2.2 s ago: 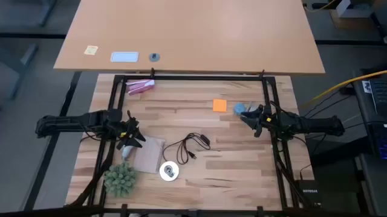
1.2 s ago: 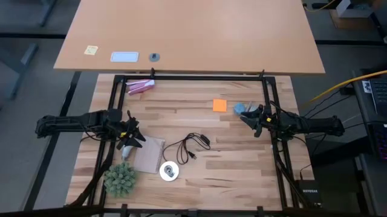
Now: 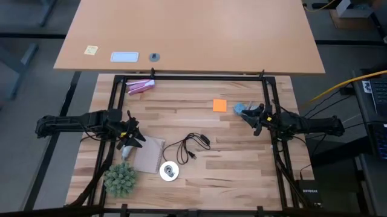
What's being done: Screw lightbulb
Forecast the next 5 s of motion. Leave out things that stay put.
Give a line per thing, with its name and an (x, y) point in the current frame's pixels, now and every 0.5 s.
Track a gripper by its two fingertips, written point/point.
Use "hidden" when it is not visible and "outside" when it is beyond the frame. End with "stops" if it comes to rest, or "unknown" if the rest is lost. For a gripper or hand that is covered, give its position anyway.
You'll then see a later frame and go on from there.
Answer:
round silver lamp socket with cord: (169, 171) (169, 171) (169, 171) (169, 171) (169, 171) (169, 171) (169, 171) (169, 171) (168, 169) (168, 167) (170, 158)
robot's right gripper: (241, 115)/(242, 112) (241, 115)/(242, 111) (237, 119)/(237, 111) (220, 126)/(221, 116) (202, 135)/(202, 125) (190, 152)/(188, 142) (175, 168)/(172, 157) (169, 171)/(168, 161) (169, 169)/(168, 159) (169, 168)/(168, 158) (169, 157)/(170, 147)

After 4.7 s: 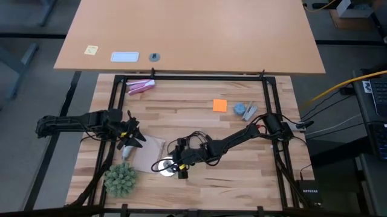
round silver lamp socket with cord: (167, 166) (173, 154) (177, 147) hidden (177, 145) hidden hidden hidden hidden hidden hidden
white light bulb: (128, 148) (120, 146) stops
robot's right gripper: (169, 163)/(169, 153) (172, 153)/(173, 143) (174, 146)/(174, 136) (171, 144)/(172, 134) (178, 156)/(175, 146) (178, 149)/(176, 140) (189, 145)/(188, 139) (196, 143)/(195, 139) (194, 142)/(194, 137) (194, 144)/(192, 134) (191, 139)/(190, 129)

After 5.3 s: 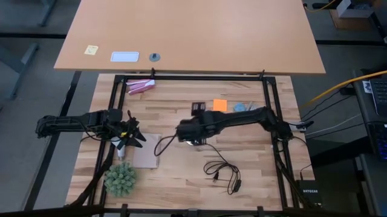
robot's left gripper: (146, 141)/(143, 147) (146, 141)/(143, 147) (146, 141)/(143, 147) (146, 141)/(142, 147) (146, 141)/(142, 147) (146, 141)/(142, 147) (146, 140)/(143, 146) (151, 119)/(152, 125) (152, 118)/(152, 122) (152, 115)/(150, 118) (155, 122)/(153, 125)
robot's right gripper: (196, 124)/(196, 114) (208, 110)/(211, 98) (226, 97)/(231, 84) (234, 96)/(240, 85) (241, 108)/(247, 99) (232, 136)/(233, 127) (229, 137)/(230, 127) stops

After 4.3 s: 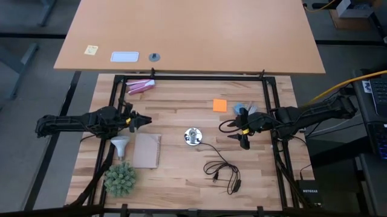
pale pink spiral notebook: (147, 151) (147, 151) (147, 151) (147, 148) (147, 136) (147, 125) (148, 118) stops
robot's left gripper: (152, 119)/(152, 121) (153, 117)/(151, 120) (157, 133)/(158, 136) (151, 144)/(155, 148) (152, 138)/(158, 141) (151, 116)/(157, 117) (143, 103)/(150, 103) (164, 100)/(167, 102) (159, 109)/(157, 112) (156, 119)/(154, 122) (148, 111)/(147, 116)

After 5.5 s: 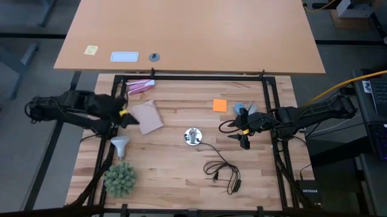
pale pink spiral notebook: (148, 118) (148, 118) (148, 118) (148, 118) (148, 118) (148, 118) (148, 118) (148, 118) (148, 115) (146, 105) (146, 102)
small green potted plant: (120, 180) (120, 180) (120, 180) (120, 180) (123, 175) (126, 171) (134, 161) (142, 149) (149, 133) (152, 117) (152, 110)
robot's left gripper: (135, 122)/(139, 124) (115, 157)/(125, 157) (105, 178)/(116, 180) (107, 190)/(117, 192) (116, 184)/(126, 185) (124, 176)/(133, 177) (132, 166)/(141, 167) (141, 154)/(150, 155) (144, 136)/(153, 138) (146, 119)/(154, 121) (147, 109)/(155, 111)

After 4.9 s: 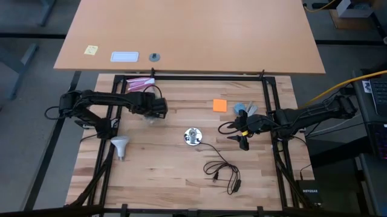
small green potted plant: (152, 109) (153, 111) (154, 113) (154, 112) (157, 111) (164, 105) (167, 94) (167, 85) stops
robot's left gripper: (147, 109)/(155, 111) (149, 114)/(157, 117) (150, 115)/(158, 117) (150, 114)/(158, 116) (154, 112)/(159, 114) (165, 110)/(166, 111) (166, 94)/(167, 95) (167, 87)/(168, 88) (168, 87)/(171, 88) (169, 86)/(174, 87) (166, 85)/(171, 86)

